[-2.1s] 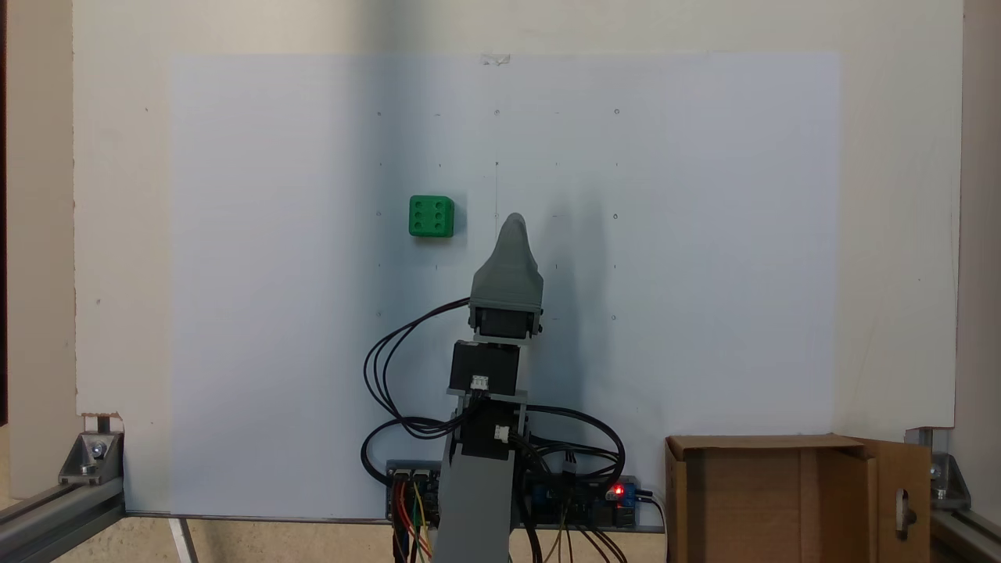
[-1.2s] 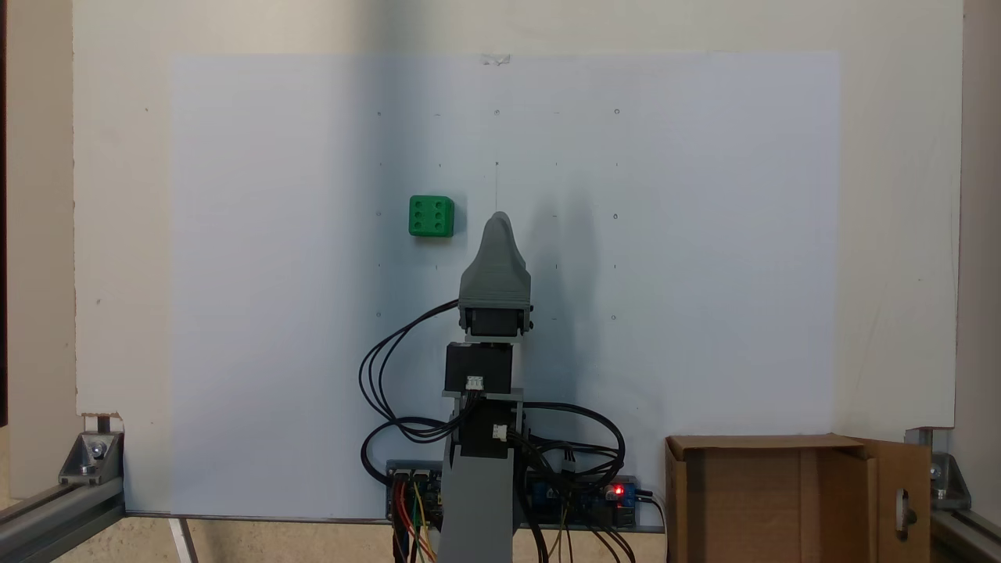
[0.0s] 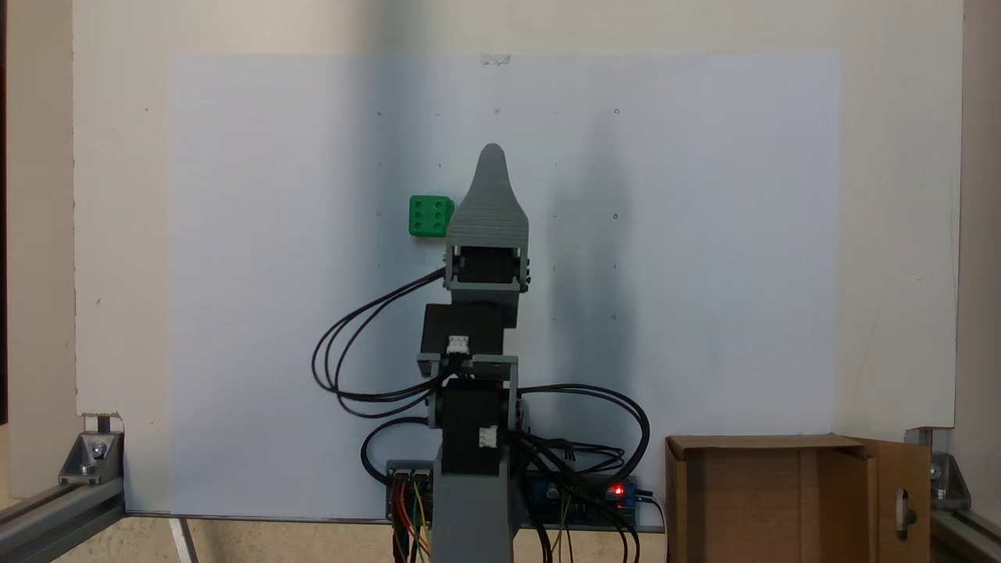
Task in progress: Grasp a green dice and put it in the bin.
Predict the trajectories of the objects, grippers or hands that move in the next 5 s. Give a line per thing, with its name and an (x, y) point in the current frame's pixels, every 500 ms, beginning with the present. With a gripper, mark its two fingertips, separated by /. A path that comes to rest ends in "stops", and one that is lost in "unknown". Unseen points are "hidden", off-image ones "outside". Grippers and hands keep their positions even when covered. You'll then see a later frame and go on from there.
gripper: (483, 142)/(482, 189) (465, 243)/(456, 306) (459, 258)/(449, 324) (440, 210)/(431, 276) (410, 182)/(403, 249) (409, 171)/(402, 236) (416, 177)/(408, 240) (427, 175)/(417, 237) (438, 187)/(426, 248) stops

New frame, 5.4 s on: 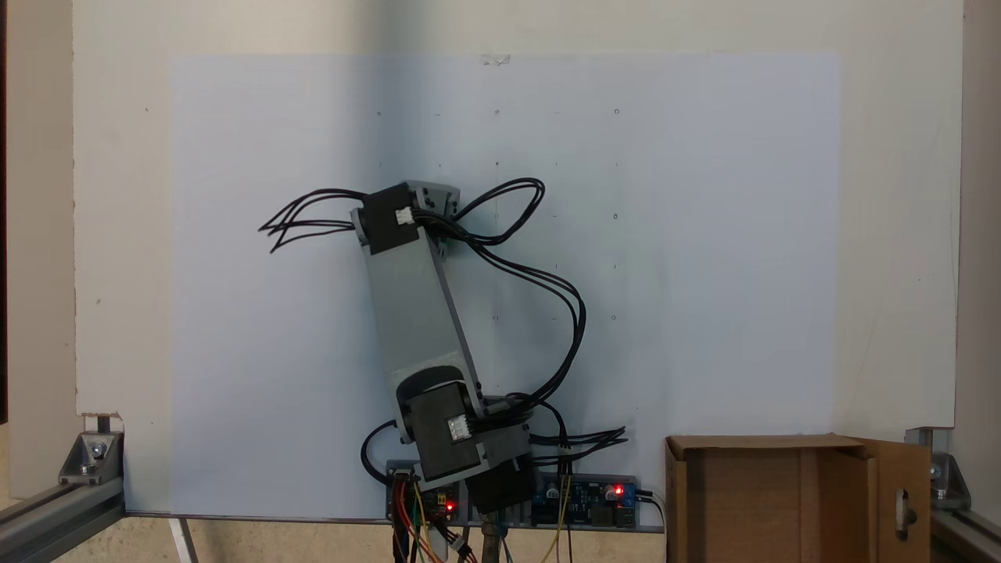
green dice: hidden hidden hidden hidden (804, 375) (809, 510) (804, 504) hidden (780, 536) stops
gripper: (434, 206)/(429, 235) (438, 201)/(431, 231) (446, 191)/(438, 226) (597, 193)/(577, 223) (845, 361)/(802, 370) (862, 541)/(816, 534) (901, 557)/(813, 543) (906, 421)/(818, 436) (654, 103)/(625, 179) (488, 52)/(494, 134) (488, 129)/(494, 195)

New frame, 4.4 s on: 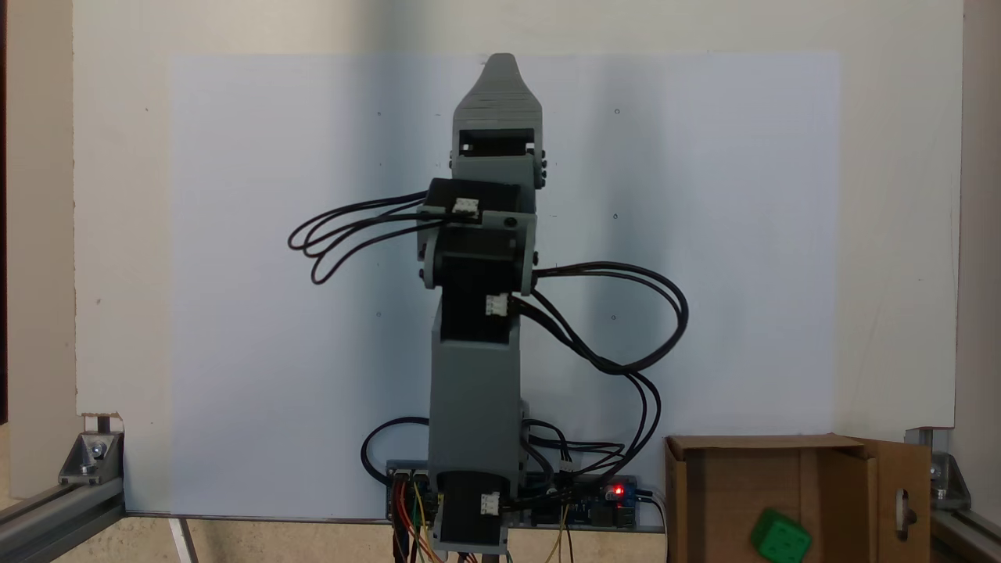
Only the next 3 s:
gripper: (492, 52)/(497, 134) (488, 112)/(493, 182) (487, 135)/(494, 190) (475, 144)/(486, 180) (472, 150)/(484, 168) (482, 187)/(492, 196) (480, 225)/(491, 220)

